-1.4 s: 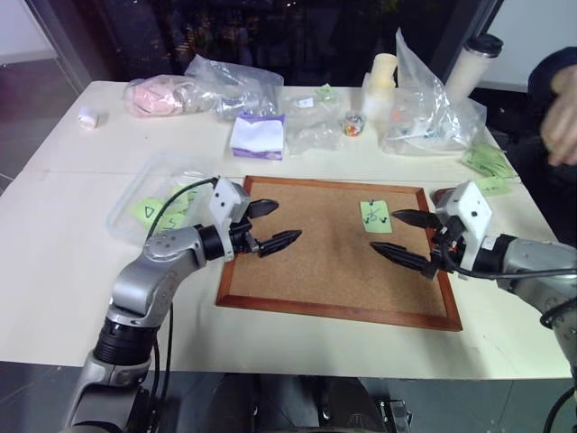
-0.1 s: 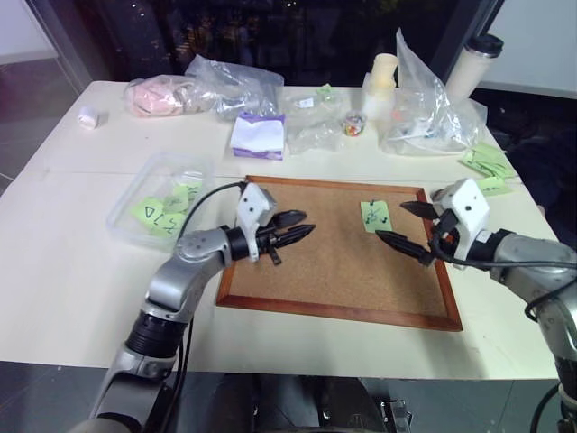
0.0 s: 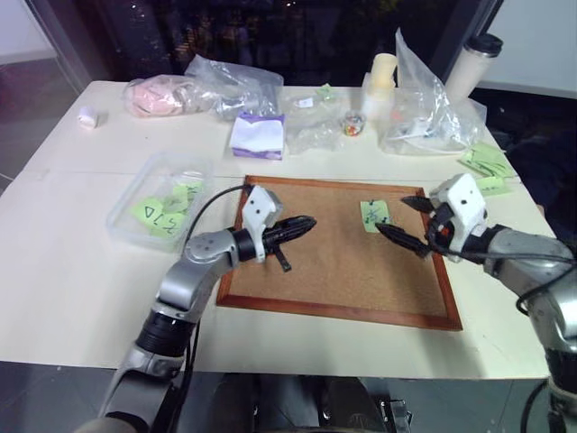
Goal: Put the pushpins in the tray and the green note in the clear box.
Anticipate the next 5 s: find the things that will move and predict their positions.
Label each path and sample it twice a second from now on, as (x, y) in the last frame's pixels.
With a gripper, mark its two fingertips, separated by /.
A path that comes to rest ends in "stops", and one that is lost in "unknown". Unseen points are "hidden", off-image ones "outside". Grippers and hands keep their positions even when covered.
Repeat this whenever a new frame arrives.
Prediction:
dark pushpin: (371, 202) (371, 202) (371, 202) (371, 202) (410, 167) hidden hidden hidden (448, 207) (448, 207) hidden
left gripper: (314, 218)/(316, 222) (320, 224)/(322, 226) (326, 229)/(328, 231) (328, 231)/(330, 233) stops
right gripper: (400, 199)/(375, 225) (388, 199)/(371, 216) (376, 199)/(367, 208) (370, 200)/(367, 203) (409, 163)/(407, 166) (450, 183)/(449, 187) (454, 187)/(452, 190) (448, 190)/(446, 193) (443, 193)/(439, 198) (448, 183)/(442, 186) (424, 199)/(394, 208)

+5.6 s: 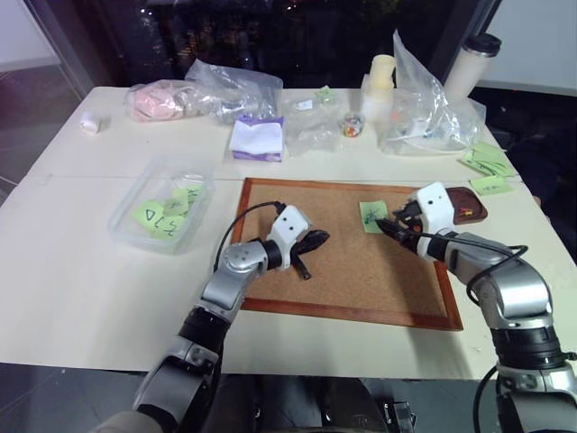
green note: (376, 216) (376, 216) (374, 216) (374, 216) (374, 216) (374, 216) (374, 216) (374, 216) (375, 211) (380, 188) (371, 205)
dark pushpin: (384, 219) (384, 219) (411, 185) (437, 196) (460, 203) hidden (461, 202) stops
dark pushpin: (367, 221) (367, 221) (367, 221) (367, 221) (367, 221) (367, 221) (367, 221) hidden (365, 217) (370, 197) (362, 215)
left gripper: (328, 234)/(330, 235) (327, 234)/(329, 235) (327, 235)/(329, 236) (327, 235)/(329, 236) (326, 235)/(328, 236) (326, 235)/(328, 236) (327, 235)/(329, 236) (327, 235)/(329, 236) (327, 235)/(329, 236) (327, 235)/(329, 237) (326, 196)/(348, 204)
right gripper: (392, 213)/(375, 221) (381, 216)/(379, 218) (410, 180)/(408, 182) (437, 191)/(435, 194) (462, 198)/(453, 203) (435, 186)/(415, 192) (387, 207)/(371, 212) (366, 216)/(358, 220) (364, 213)/(362, 216) (369, 193)/(366, 196) (362, 213)/(359, 216)

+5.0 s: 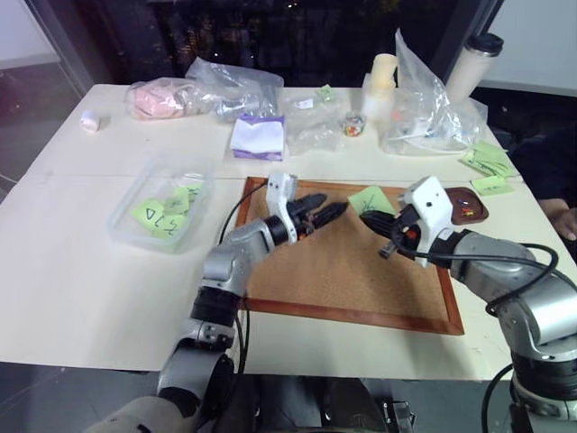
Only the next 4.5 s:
green note: (371, 205) (371, 205) (360, 211) (348, 219) (338, 224) (328, 233) (295, 218) (246, 189) (181, 196) (179, 198)
dark pushpin: (362, 215) (359, 218) (386, 194) (423, 162) hidden hidden hidden hidden (456, 214) hidden
left gripper: (326, 196)/(348, 204) (359, 198)/(363, 201) (356, 200)/(357, 202) (345, 203)/(347, 205) (337, 207)/(338, 209) (330, 216)/(331, 218) (294, 201)/(296, 203) (241, 171)/(243, 174) (166, 177)/(183, 180) (201, 164)/(225, 182)
right gripper: (362, 213)/(359, 216) (357, 216)/(355, 219) (385, 192)/(383, 194) (422, 160)/(420, 162) (445, 174)/(443, 177) (445, 194)/(443, 198) (421, 195)/(407, 207) (379, 191)/(352, 215) (351, 207)/(328, 239) (368, 211)/(345, 242)

